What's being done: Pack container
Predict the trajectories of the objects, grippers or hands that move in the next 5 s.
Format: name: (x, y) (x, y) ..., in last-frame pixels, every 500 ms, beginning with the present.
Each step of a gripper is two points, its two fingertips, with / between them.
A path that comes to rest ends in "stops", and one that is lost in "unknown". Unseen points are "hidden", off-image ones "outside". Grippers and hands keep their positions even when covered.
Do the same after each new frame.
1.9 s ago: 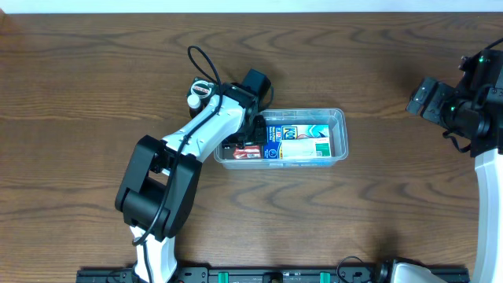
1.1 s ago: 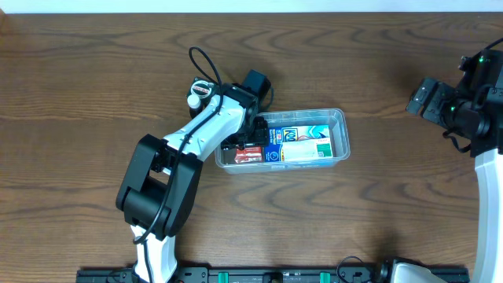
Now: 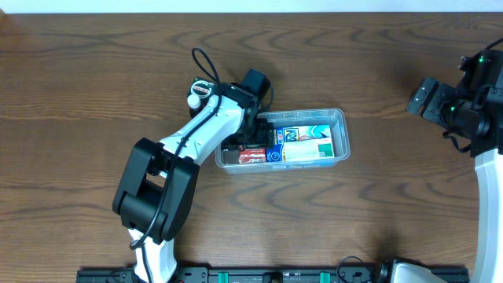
robot's left gripper: (239, 147)/(268, 147) (229, 133)/(262, 132) (195, 68)/(237, 74) (148, 31)/(191, 29) (168, 64)/(203, 69) (179, 88)/(210, 93) (183, 87)/(214, 94) (184, 88)/(214, 95) (195, 89)/(221, 97) (193, 92)/(214, 98) (191, 88)/(212, 94)

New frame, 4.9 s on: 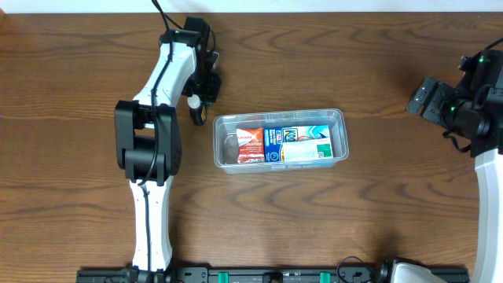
green ointment box with round logo: (204, 93) (203, 75) hidden (250, 123) (260, 141) (254, 146) (251, 142) stops
robot's left gripper: (191, 92)/(212, 98) (184, 64)/(208, 69) (202, 95)/(226, 100) (235, 122)/(259, 126) (247, 144)/(270, 145) (242, 152)/(263, 151) (241, 147)/(263, 147) (236, 149)/(264, 149) (235, 143)/(267, 145) (194, 103)/(234, 105) (165, 98)/(201, 97)

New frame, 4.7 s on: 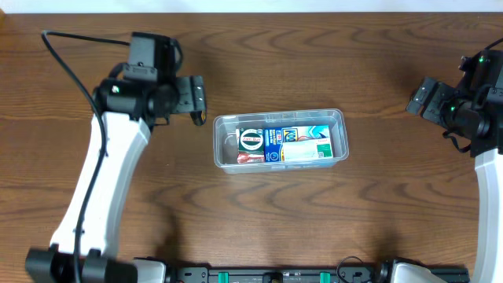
dark bottle with white cap: (196, 109) (196, 109) (196, 109) (196, 109) (197, 109) (198, 109) (199, 110) (196, 106) (207, 117) (224, 136) (229, 139)
robot's left gripper: (161, 95)/(200, 92) (168, 89)/(203, 88) (171, 100)/(204, 100) (176, 102)/(202, 102) (184, 102)/(210, 103) (190, 105)/(206, 106) (193, 104)/(202, 105) (183, 88)/(193, 89) (215, 117)/(224, 120) (223, 129)/(232, 130) (227, 130)/(235, 131)

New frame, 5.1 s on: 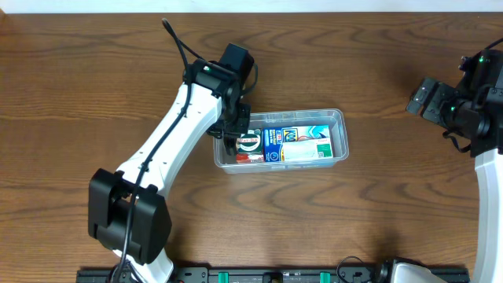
dark bottle with white cap: (229, 139) (230, 139) (231, 133) (228, 125) (225, 128) (225, 135) (224, 140) stops
robot's left gripper: (227, 131)/(235, 132) (227, 130)/(235, 131) (228, 124)/(236, 125) (223, 116)/(231, 117) (220, 121)/(228, 121) (220, 130)/(228, 130) (217, 134)/(234, 133) (214, 134)/(238, 132) (214, 123)/(240, 121) (188, 110)/(234, 109) (151, 150)/(200, 154)

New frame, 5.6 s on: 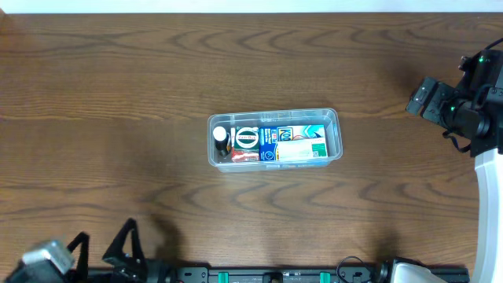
robot's left gripper: (88, 226)/(135, 215) (96, 180)/(133, 163) (111, 162)/(144, 147) (120, 169)/(151, 152) stops
robot's right gripper: (414, 94)/(455, 113) (414, 94)/(455, 113) (414, 94)/(455, 113) (414, 94)/(455, 113) (414, 94)/(455, 113) (414, 94)/(455, 113) (414, 94)/(455, 113) (414, 95)/(457, 114) (404, 119)/(449, 131) (368, 153)/(410, 150) (365, 160)/(406, 158)

